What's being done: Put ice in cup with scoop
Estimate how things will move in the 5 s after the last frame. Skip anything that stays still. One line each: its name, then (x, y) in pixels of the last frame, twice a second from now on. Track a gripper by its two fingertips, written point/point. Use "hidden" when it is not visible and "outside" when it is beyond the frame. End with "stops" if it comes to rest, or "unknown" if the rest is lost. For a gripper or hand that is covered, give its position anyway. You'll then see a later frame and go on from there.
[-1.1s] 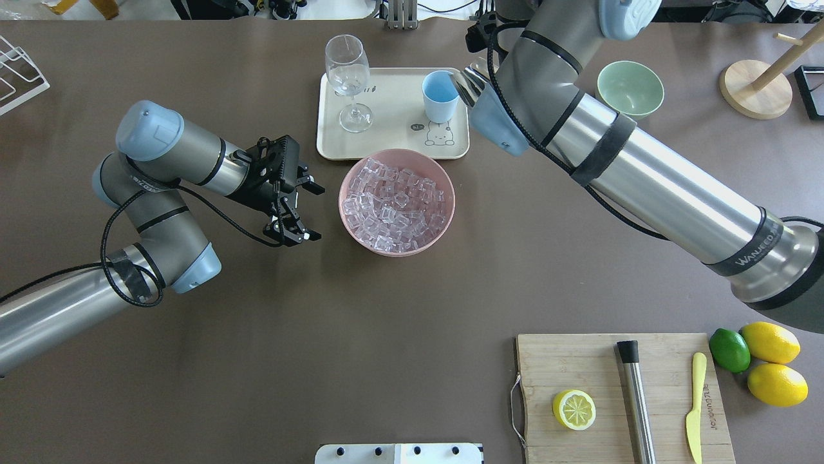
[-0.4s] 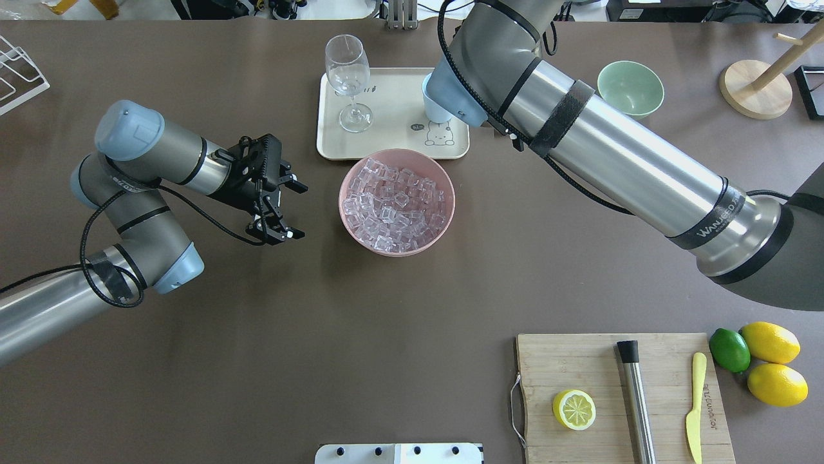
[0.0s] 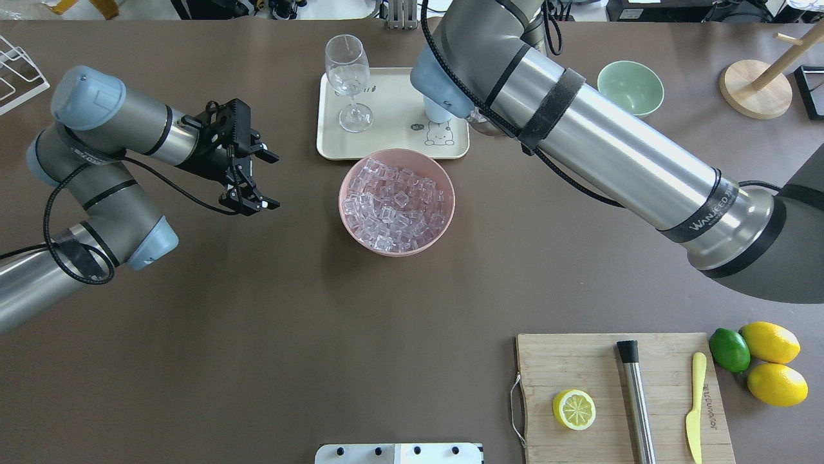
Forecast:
metal scoop: (500, 116) (497, 111) (496, 106) (502, 99) (594, 87) (701, 116) (738, 157) (738, 173) (738, 189) (736, 204) (725, 211)
robot's left gripper: (276, 164)/(275, 206) (227, 147)/(237, 186) (188, 114)/(207, 155) (150, 102)/(174, 141) (76, 96)/(107, 133) (25, 100)/(61, 134) outside outside outside stops
robot's right gripper: (529, 155)/(540, 149) (537, 150)/(548, 143) (534, 146)/(546, 140) (537, 141)/(548, 134) (618, 134)/(632, 128) (724, 177)/(739, 174) (751, 223)/(764, 222) (752, 242)/(764, 242) (743, 252)/(754, 252) (740, 256)/(751, 256) (729, 266)/(741, 266)

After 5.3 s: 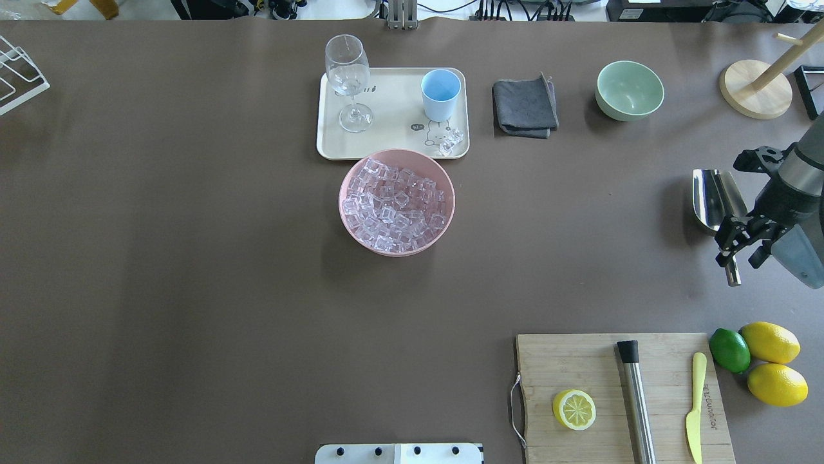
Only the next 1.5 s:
robot's right gripper: (720, 266)/(743, 267) (708, 236)/(754, 234) (793, 159)/outside outside

